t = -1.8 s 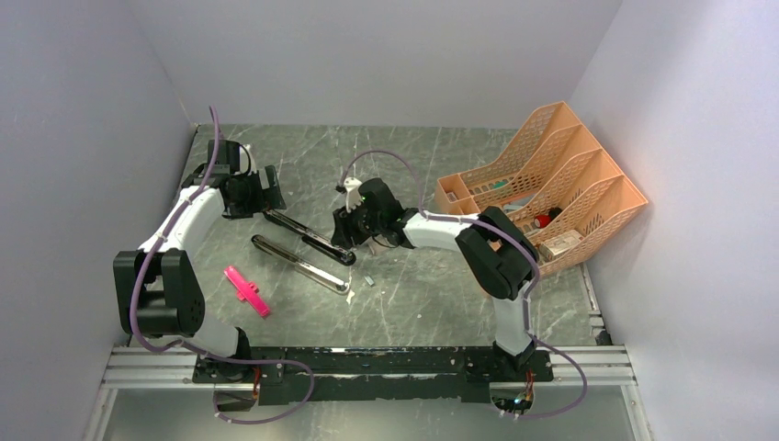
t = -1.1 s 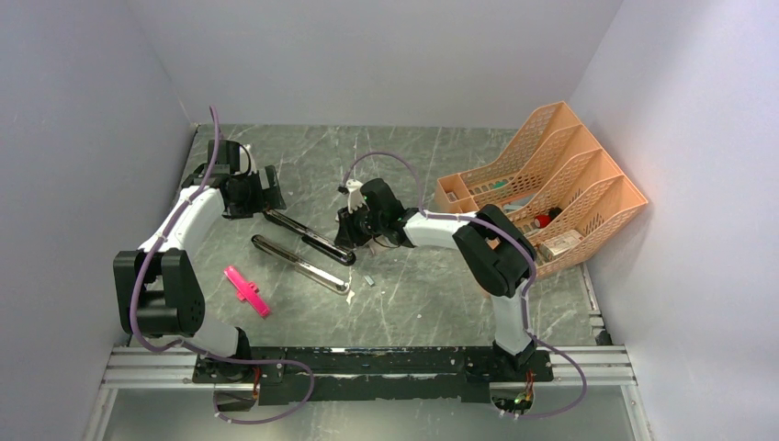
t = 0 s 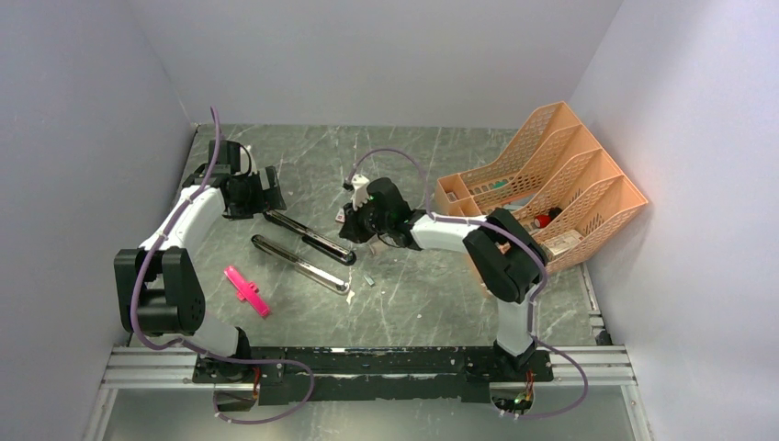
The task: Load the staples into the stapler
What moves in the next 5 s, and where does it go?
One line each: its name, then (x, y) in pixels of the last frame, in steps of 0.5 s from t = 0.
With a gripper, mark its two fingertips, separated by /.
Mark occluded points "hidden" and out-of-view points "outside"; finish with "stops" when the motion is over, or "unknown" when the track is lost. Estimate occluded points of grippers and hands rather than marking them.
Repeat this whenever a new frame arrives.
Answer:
robot's right gripper: (340, 234)/(342, 233) (359, 263)/(371, 253) (366, 280)/(381, 267) (363, 284)/(377, 273) (364, 282)/(373, 275) (367, 282)/(373, 278) (372, 278)/(375, 275) (334, 222)/(337, 220) (330, 243)/(333, 241) stops

